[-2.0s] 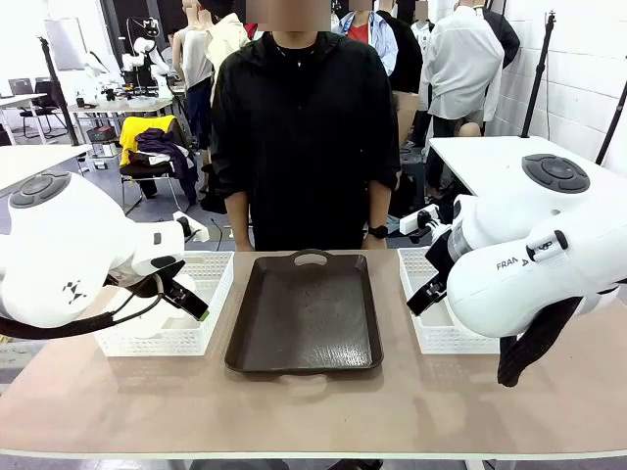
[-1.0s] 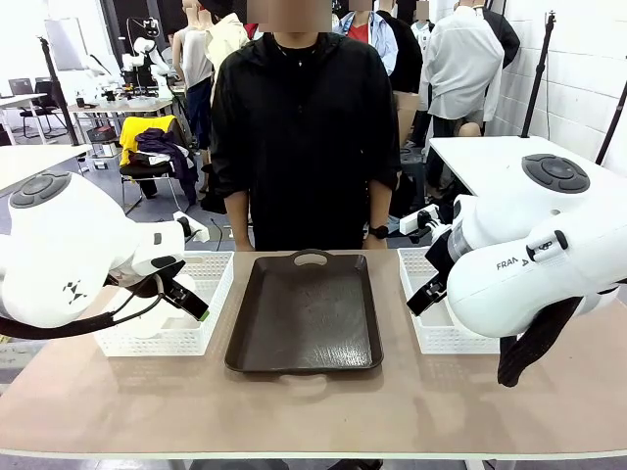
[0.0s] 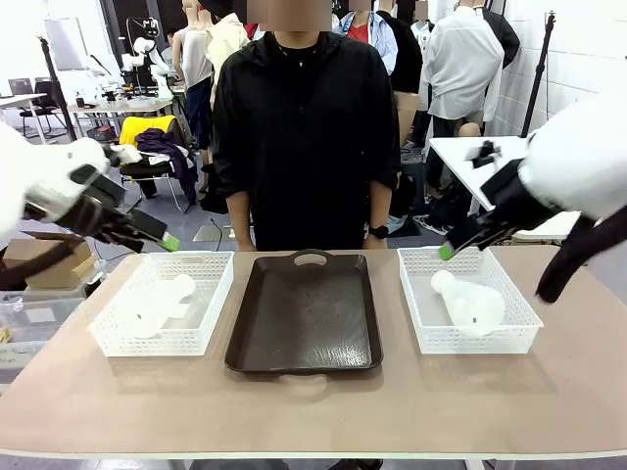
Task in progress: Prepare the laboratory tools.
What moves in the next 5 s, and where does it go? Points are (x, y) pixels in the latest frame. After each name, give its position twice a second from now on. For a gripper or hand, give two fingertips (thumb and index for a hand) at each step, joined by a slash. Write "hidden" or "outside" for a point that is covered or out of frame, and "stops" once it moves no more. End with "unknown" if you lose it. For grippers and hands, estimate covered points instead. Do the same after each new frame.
hand on the right: (361, 263)/(365, 276) (361, 263)/(365, 276) (362, 262)/(367, 275) (362, 262)/(367, 275) (362, 262)/(367, 275) (362, 262)/(367, 275) (362, 262)/(366, 275) (355, 250)/(364, 263) (386, 224)/(419, 242) (397, 221)/(435, 242) (397, 222)/(434, 245)
robot's left gripper: (176, 248)/(145, 248) (126, 227)/(108, 246) (106, 238)/(90, 261) (103, 230)/(103, 263) (74, 215)/(83, 252) (72, 216)/(80, 254) (86, 215)/(91, 251) stops
robot's right gripper: (477, 248)/(443, 256) (526, 250)/(502, 237) (534, 266)/(510, 248) (536, 267)/(527, 238) (578, 234)/(589, 191) (581, 235)/(590, 194) (584, 232)/(593, 189) stops

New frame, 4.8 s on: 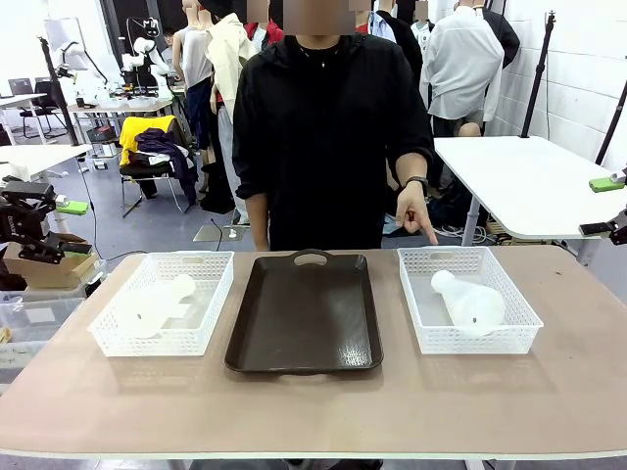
hand on the left: (271, 266)/(265, 279) (264, 262)/(258, 275) (258, 265)/(252, 278) stops
hand on the right: (399, 223)/(436, 245) (395, 219)/(432, 245) (397, 218)/(435, 242) (394, 217)/(431, 242) (394, 218)/(430, 243) (392, 219)/(427, 244) (390, 220)/(426, 245) stops
robot's right gripper: (583, 231)/(593, 188) (583, 226)/(589, 184) (533, 186)/(504, 167) (481, 257)/(443, 260) (482, 251)/(445, 259) (467, 265)/(434, 276) (463, 277)/(431, 288) (466, 274)/(435, 287) (465, 278)/(434, 291) (465, 277)/(433, 290) (459, 283)/(436, 292)

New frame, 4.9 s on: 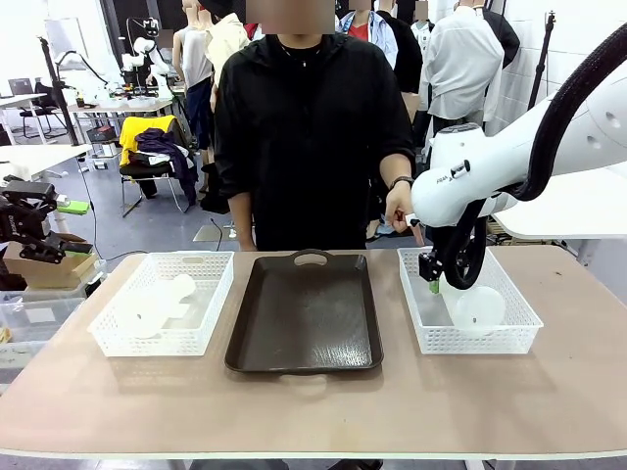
translucent white conical flask: (471, 302) (474, 301) (477, 300) (477, 300) (477, 300) (477, 300) (477, 300) (477, 300) (481, 290) (483, 269) (459, 239)
hand on the left: (258, 264)/(252, 277) (257, 264)/(251, 277) (257, 264)/(251, 277) (257, 264)/(251, 277) (257, 264)/(251, 277) (261, 264)/(255, 277) (269, 264)/(263, 277) (270, 263)/(264, 275) (265, 261)/(259, 274) (259, 261)/(253, 274) (256, 261)/(250, 274)
hand on the right: (387, 221)/(422, 246) (387, 221)/(422, 246) (387, 220)/(421, 245) (386, 219)/(420, 244) (377, 217)/(407, 239) (338, 215)/(348, 230) (334, 229)/(341, 252) (334, 227)/(341, 250) (331, 227)/(340, 251) stops
robot's right gripper: (461, 281)/(435, 292) (455, 286)/(439, 293) (457, 286)/(439, 292) (456, 285)/(439, 291) (456, 285)/(439, 291) (456, 285)/(439, 291) (456, 285)/(439, 291) (456, 285)/(439, 291) (457, 283)/(440, 290) (467, 253)/(448, 260) (442, 218)/(421, 222)

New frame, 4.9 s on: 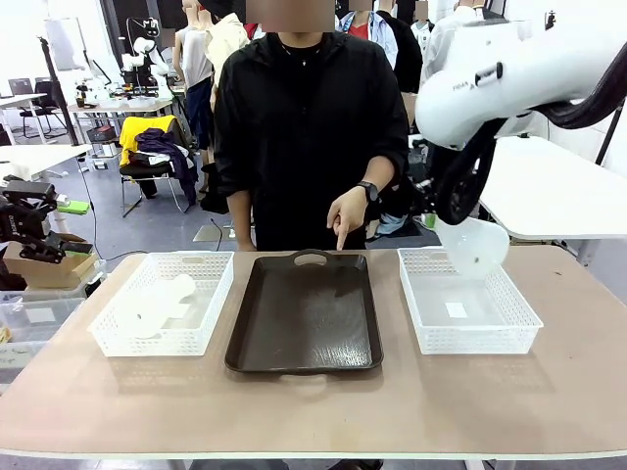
translucent white conical flask: (470, 240) (415, 237) (362, 260) (334, 274) (320, 282) stops
hand on the left: (256, 261)/(250, 274) (256, 261)/(250, 274) (256, 262)/(250, 275) (256, 262)/(250, 275) (259, 262)/(253, 275) (265, 263)/(259, 275) (269, 263)/(263, 276) (262, 262)/(256, 274) (258, 261)/(252, 274) stops
hand on the right: (328, 226)/(339, 250) (328, 226)/(339, 250) (327, 225)/(337, 250) (326, 214)/(333, 228) (326, 195)/(330, 187) (325, 203)/(330, 190) (326, 203)/(332, 188) (325, 203)/(330, 189) (325, 203)/(330, 189) (326, 197)/(329, 188) (328, 183)/(324, 174)
robot's right gripper: (453, 222)/(432, 227) (397, 220)/(376, 225) (344, 244)/(324, 251) (317, 259)/(298, 267) (305, 270)/(286, 275) stops

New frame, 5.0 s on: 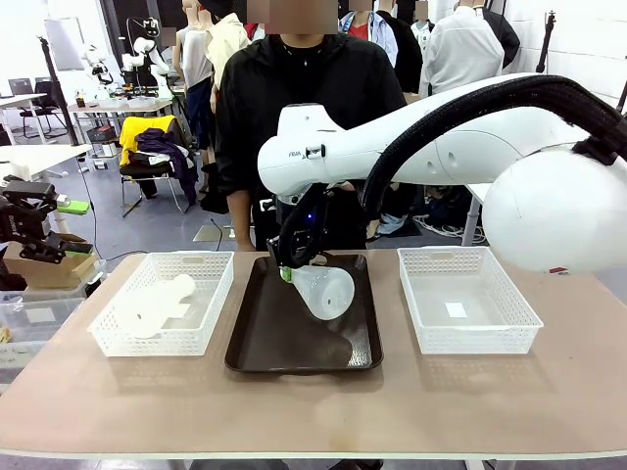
translucent white conical flask: (319, 285) (319, 285) (319, 285) (319, 285) (302, 234) (309, 240) (316, 246) (320, 250) (314, 246) (307, 258) (301, 255)
hand on the right: (328, 183)/(324, 174) (338, 207)/(337, 205) (348, 235)/(350, 240) (359, 262)/(363, 275) stops
robot's right gripper: (306, 274)/(288, 279) (306, 274)/(288, 279) (306, 274)/(288, 279) (306, 273)/(287, 279) (284, 213)/(265, 217) (271, 174)/(257, 177) (287, 194)/(283, 200) (310, 218)/(306, 225) (305, 207)/(302, 215) (294, 229)/(291, 237) (290, 224)/(287, 233)

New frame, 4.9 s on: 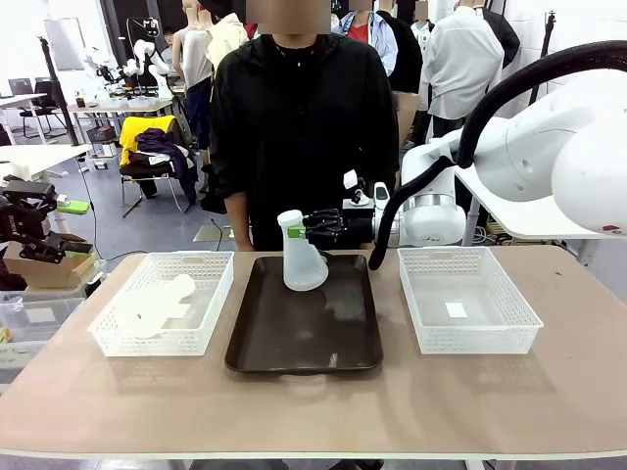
hand on the left: (254, 263)/(248, 276) (254, 263)/(248, 276) (254, 263)/(248, 276) (254, 263)/(248, 276) (255, 263)/(249, 276) (256, 263)/(251, 276) (258, 262)/(252, 275) (239, 219)/(219, 219) (235, 215)/(206, 222) (242, 226)/(210, 243) (235, 224)/(203, 242)
hand on the right: (359, 262)/(363, 275) (359, 262)/(364, 275) (359, 262)/(364, 275) (360, 262)/(364, 275) (360, 262)/(365, 275) (361, 262)/(365, 275) (361, 262)/(366, 275) (363, 262)/(368, 275) (373, 262)/(378, 275) (383, 262)/(388, 275) (374, 259)/(379, 274)
robot's right gripper: (291, 223)/(288, 232) (288, 226)/(285, 235) (294, 227)/(289, 240) (304, 231)/(298, 245) (311, 236)/(305, 249) (311, 236)/(305, 249) (311, 236)/(305, 249) (311, 236)/(305, 249) (317, 233)/(310, 246) (376, 210)/(364, 225) (419, 207)/(403, 223)

